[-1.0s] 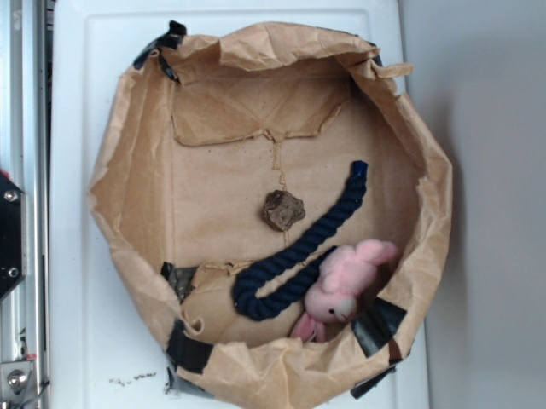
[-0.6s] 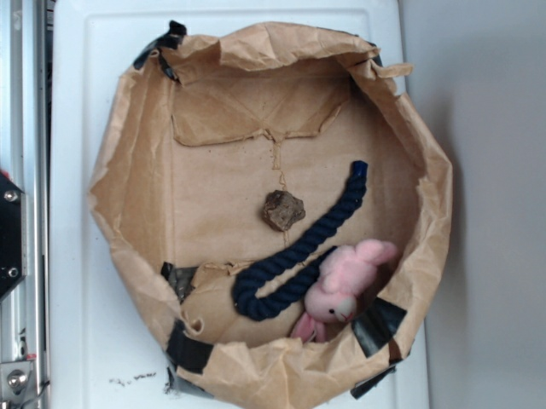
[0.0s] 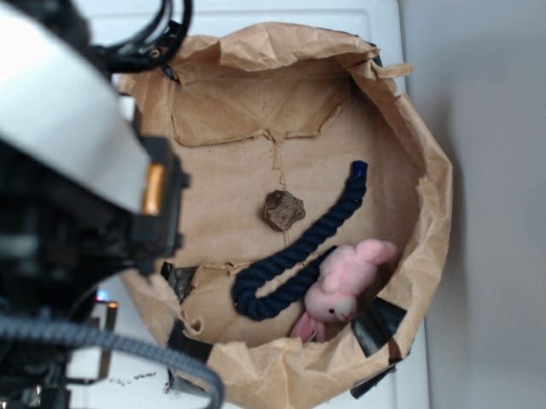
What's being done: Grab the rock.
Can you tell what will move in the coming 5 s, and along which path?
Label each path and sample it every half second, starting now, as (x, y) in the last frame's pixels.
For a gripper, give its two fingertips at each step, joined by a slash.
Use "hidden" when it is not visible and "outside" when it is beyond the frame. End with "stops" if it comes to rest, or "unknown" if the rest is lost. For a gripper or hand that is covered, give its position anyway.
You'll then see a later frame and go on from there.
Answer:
robot gripper: (119, 158)/(115, 260) (131, 157)/(127, 258) (174, 164)/(171, 255) (217, 171)/(215, 253) (248, 173)/(246, 249) (261, 168)/(259, 243) (273, 164)/(271, 237) (261, 160)/(261, 230) (254, 159)/(254, 228) (287, 166)/(284, 234) (333, 166)/(331, 234)

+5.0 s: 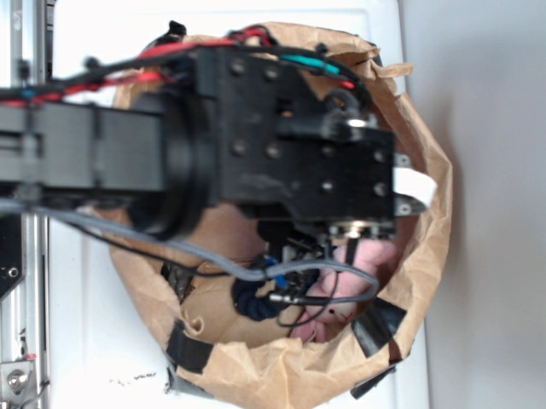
robot gripper: (333, 166)/(331, 234) (348, 166)/(345, 234) (346, 168)/(337, 236) (345, 163)/(322, 224) (357, 147)/(327, 203) (351, 145)/(318, 199) (332, 152)/(300, 206) (313, 159)/(282, 213) (303, 167)/(272, 220) (298, 184)/(271, 232) (293, 178)/(269, 221)

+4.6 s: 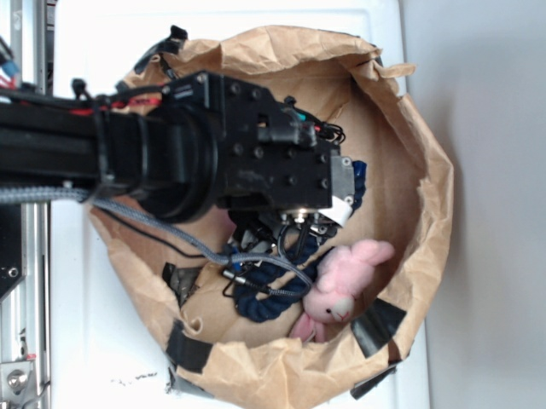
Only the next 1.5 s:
robot gripper: (298, 189)/(271, 235) (292, 175)/(268, 217) (286, 161)/(265, 199) (282, 149)/(263, 184)

